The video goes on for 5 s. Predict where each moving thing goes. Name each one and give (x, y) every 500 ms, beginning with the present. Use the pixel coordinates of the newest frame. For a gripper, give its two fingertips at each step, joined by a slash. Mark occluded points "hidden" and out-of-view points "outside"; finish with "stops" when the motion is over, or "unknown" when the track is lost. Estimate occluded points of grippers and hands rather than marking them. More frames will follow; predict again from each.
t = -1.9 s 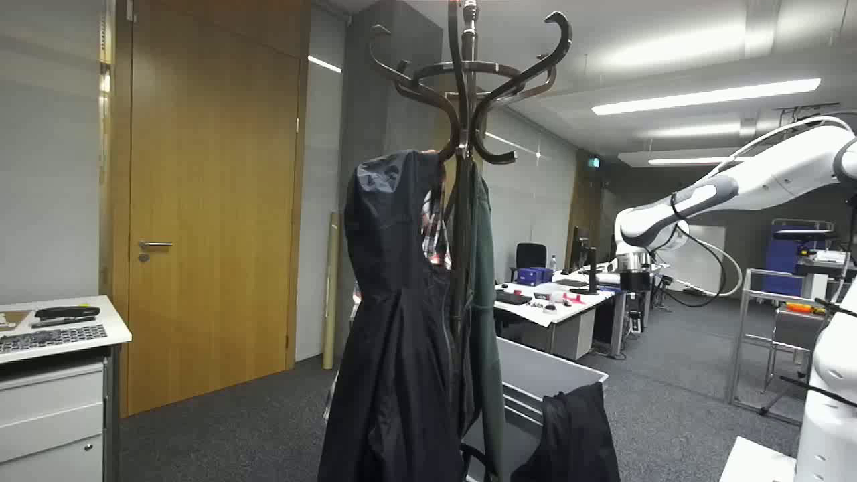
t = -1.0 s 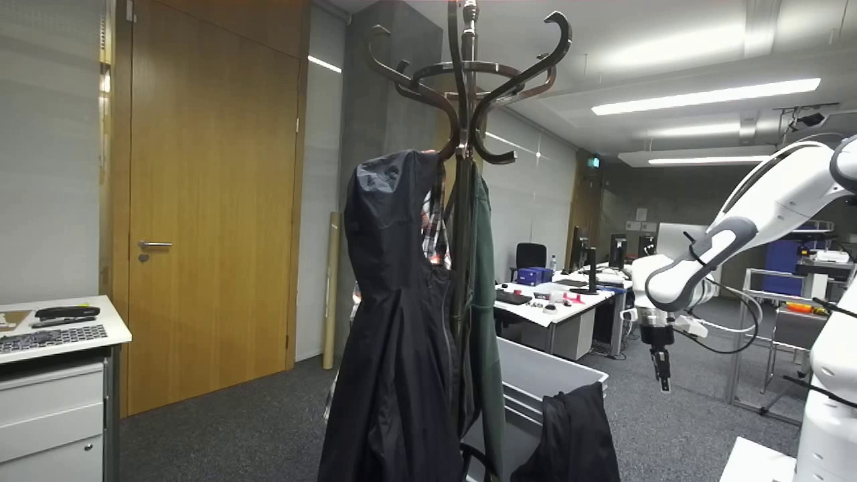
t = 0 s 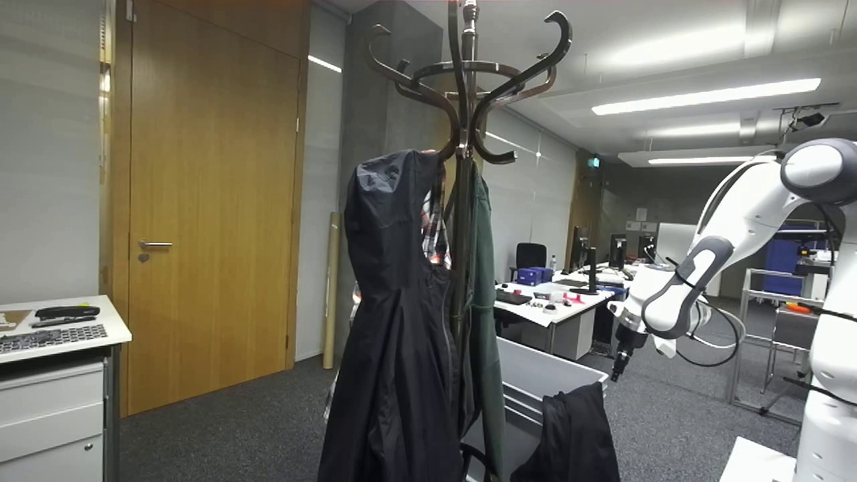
gripper: (617, 365)/(613, 379) (612, 371)/(608, 386) (611, 380)/(605, 395) (611, 389)/(603, 403) (609, 394)/(599, 407) (600, 401)/(590, 415) (595, 407)/(585, 420) (590, 419)/(584, 428) (585, 422)/(585, 423) (583, 400)/(582, 401) (583, 348)/(582, 349)

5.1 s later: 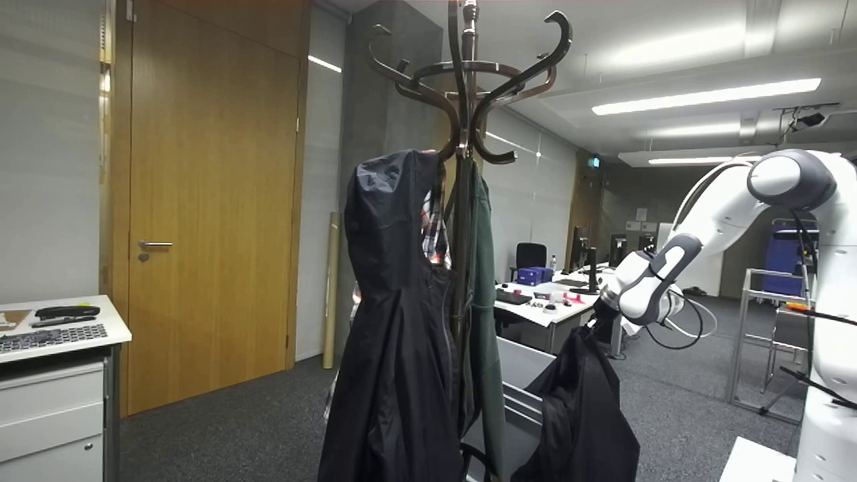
black garment: (580, 420) (579, 405) (574, 400) (575, 413) (577, 429) (578, 438) stops
gripper: (584, 336)/(583, 337) (576, 305)/(575, 306) (557, 299)/(556, 299) (550, 304)/(541, 309) (556, 316)/(545, 327) (589, 349)/(581, 360) (604, 359)/(597, 372) (606, 354)/(593, 368) (604, 372)/(589, 389) (601, 394)/(585, 411) (595, 413)/(579, 431)

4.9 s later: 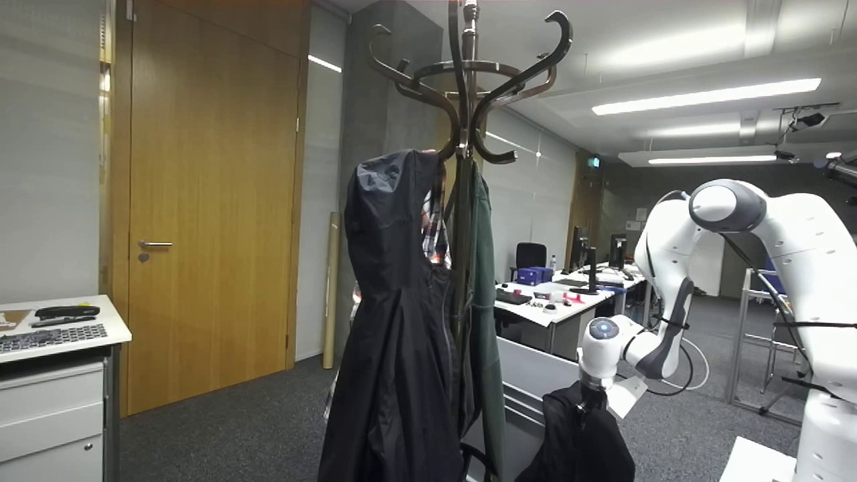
black garment: (578, 438) (578, 439) (577, 440) (578, 439) (580, 437) (586, 428) (586, 408) (581, 391) (577, 385) (578, 410) (578, 416)
gripper: (596, 408)/(580, 426) (591, 421)/(575, 440) (588, 432)/(575, 447) (580, 432)/(576, 436) (580, 415)/(579, 416) (578, 385)/(577, 386) (568, 345)/(566, 346) (561, 322)/(559, 323) (557, 314)/(555, 315) (551, 306)/(537, 310) (550, 303)/(529, 311)

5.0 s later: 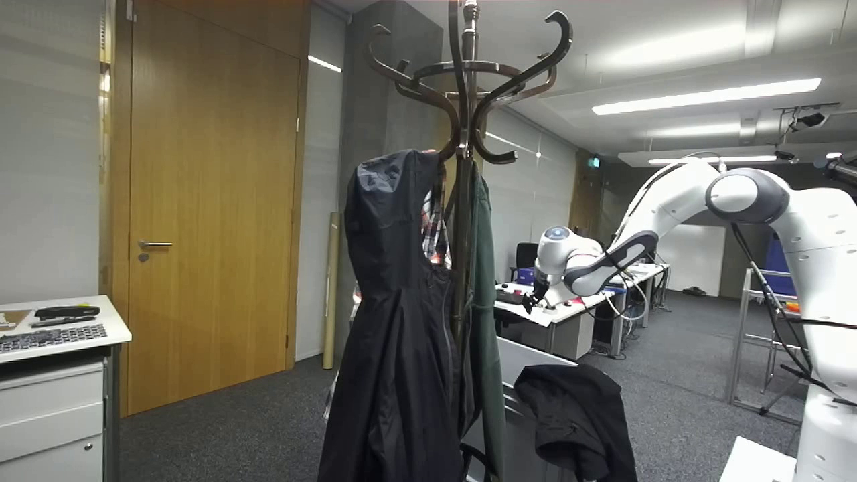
gripper: (550, 303)/(529, 311) (561, 325)/(544, 337) (580, 347)/(564, 360) (603, 371)/(589, 387) (615, 376)/(602, 393) (615, 376)/(602, 394) (632, 383)/(617, 398) (632, 404)/(619, 416) (625, 404)/(613, 416) (615, 393)/(602, 404) (611, 405)/(602, 414)

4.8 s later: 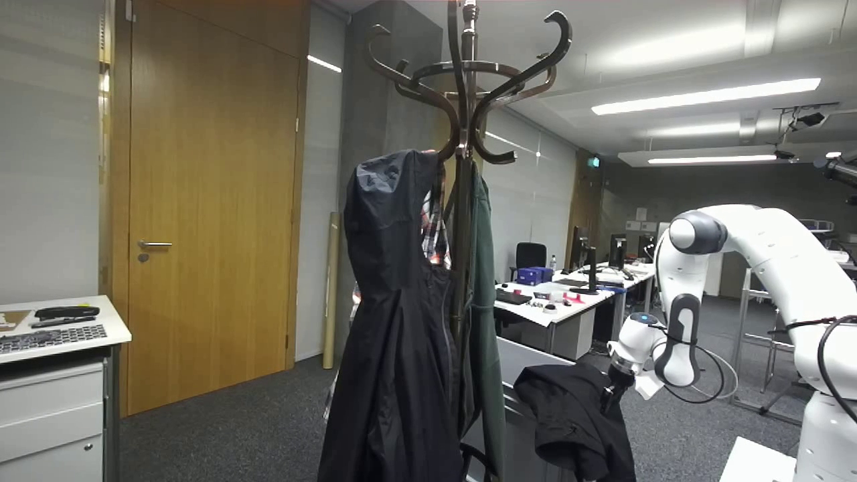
black garment: (578, 416) (577, 416) (576, 416) (576, 410) (570, 398) (565, 401) (569, 410) (576, 420) stops
gripper: (615, 400)/(603, 410) (601, 409)/(596, 413) (590, 403)/(589, 404) (581, 365)/(580, 366) (556, 304)/(555, 305) (554, 303)/(546, 306) (562, 313)/(546, 320) (588, 356)/(573, 365) (616, 386)/(600, 395) (619, 405)/(602, 415) (618, 409)/(602, 419)

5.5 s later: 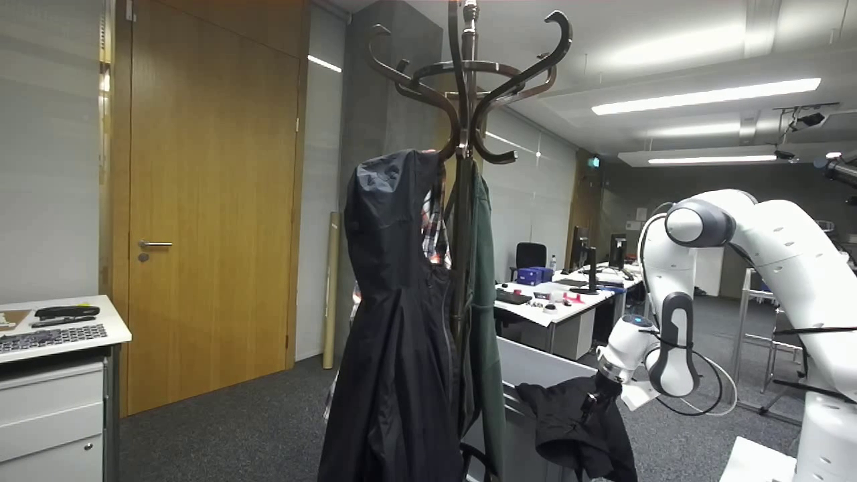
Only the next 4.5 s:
black garment: (577, 423) (578, 424) (578, 424) (581, 424) (585, 420) (586, 405) (581, 386) (577, 384) (578, 395) (578, 402)
gripper: (600, 412)/(584, 421) (594, 422)/(578, 432) (581, 422)/(573, 428) (576, 422)/(575, 423) (582, 403)/(581, 404) (582, 362)/(581, 363) (571, 327)/(570, 327) (564, 323)/(562, 324) (563, 326)/(550, 328) (562, 329)/(541, 336)

